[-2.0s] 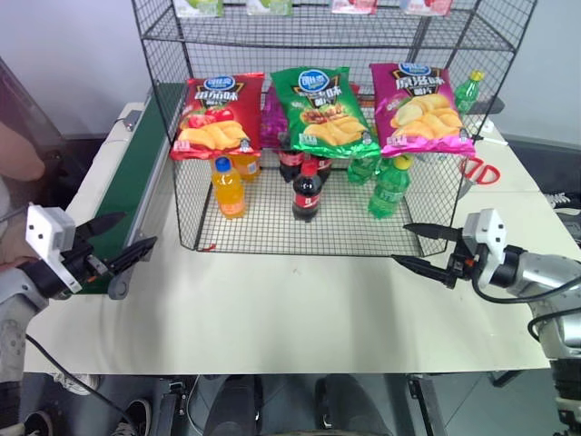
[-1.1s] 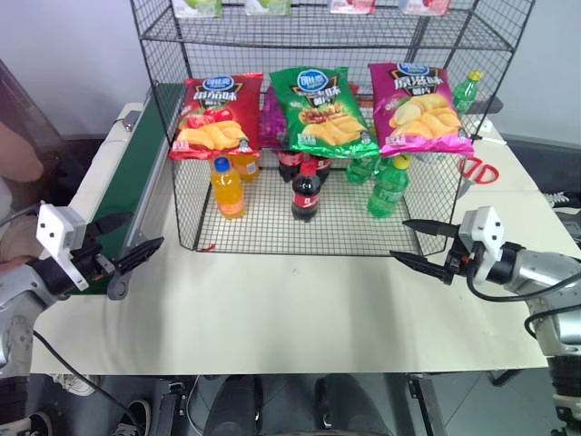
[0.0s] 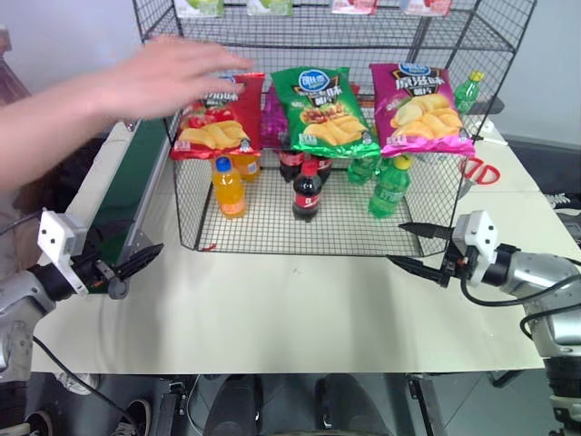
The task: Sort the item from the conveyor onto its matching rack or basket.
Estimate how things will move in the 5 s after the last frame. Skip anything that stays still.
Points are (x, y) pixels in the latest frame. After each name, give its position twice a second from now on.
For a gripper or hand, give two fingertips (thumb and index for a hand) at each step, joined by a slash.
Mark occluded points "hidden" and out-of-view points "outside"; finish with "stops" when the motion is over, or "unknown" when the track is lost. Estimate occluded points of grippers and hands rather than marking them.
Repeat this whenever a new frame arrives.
green chip bag: (323, 112) (337, 110) (177, 129) (90, 96) (163, 82) (182, 111) (170, 119) (158, 128) (148, 147) (137, 168) (126, 193)
left gripper: (135, 221)/(164, 244) (136, 219)/(166, 243) (141, 213)/(170, 238) (147, 209)/(176, 236) (147, 215)/(175, 242) (141, 219)/(169, 246) (131, 223)/(162, 251) (122, 228)/(155, 256) (79, 227)/(118, 263) (48, 247)/(85, 286) (45, 253)/(78, 291)
right gripper: (398, 226)/(386, 256) (396, 226)/(384, 257) (395, 225)/(383, 256) (389, 221)/(378, 252) (383, 220)/(372, 251) (377, 220)/(366, 250) (367, 221)/(358, 251) (358, 222)/(350, 253) (318, 231)/(313, 275) (306, 229)/(303, 274) (307, 238)/(306, 283)
human hand on the right: (174, 38)/(253, 62) (292, 78)/(313, 78) (180, 54)/(189, 73) (77, 38)/(83, 56) (151, 58)/(156, 72) (151, 93)/(162, 103) (94, 97)/(114, 104) (38, 101)/(65, 105) (15, 185)/(36, 189) (30, 234)/(48, 233) (32, 238)/(50, 236)
human hand on the left: outside (2, 38)/(5, 25) outside outside outside outside outside (2, 44)/(4, 25) (6, 67)/(10, 74) (2, 73)/(2, 89) (3, 75)/(1, 94)

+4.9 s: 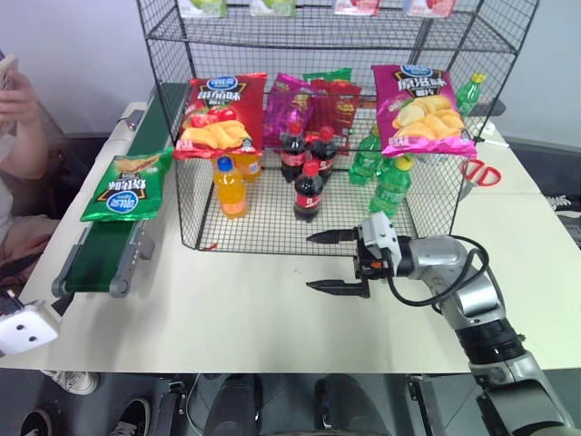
green chip bag: (128, 187) (116, 216) (105, 243) (105, 247) (108, 260) (136, 280) (213, 266) (244, 265) (255, 262) (265, 247) (301, 181)
left gripper: (42, 253)/(75, 292) (60, 253)/(90, 290) (78, 251)/(103, 288) (93, 259)/(100, 278) (103, 267)/(98, 273) (130, 286)/(124, 284) (191, 272)/(182, 266) (226, 270)/(216, 263) (229, 264)/(218, 255) (211, 266)/(197, 243) (198, 254)/(189, 229)
right gripper: (306, 239)/(306, 283) (309, 236)/(308, 281) (312, 235)/(310, 281) (313, 235)/(310, 280) (315, 230)/(311, 274) (315, 234)/(320, 271) (307, 246)/(325, 278) (289, 249)/(299, 276) (287, 256)/(290, 266) (294, 243)/(293, 248) (328, 184)/(326, 192)

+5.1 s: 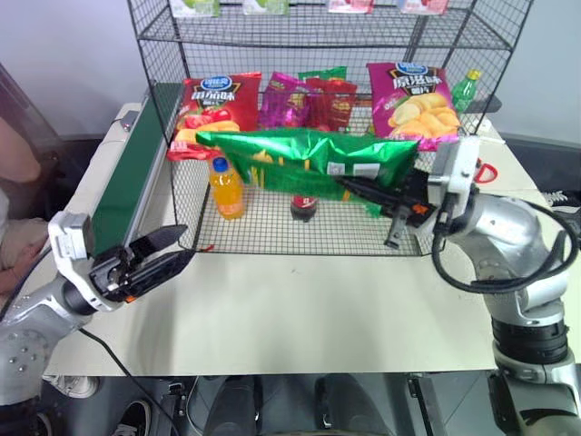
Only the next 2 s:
green chip bag: (310, 165) (327, 127) (346, 112) (331, 110) (322, 113)
left gripper: (195, 251)/(188, 226) (210, 232)/(189, 204) (214, 233)/(189, 205) (216, 232)/(189, 204) (218, 237)/(191, 209)
right gripper: (337, 171)/(334, 179) (337, 129)/(335, 144) (349, 112)/(346, 125) (340, 100)/(334, 115) (310, 95)/(267, 132)

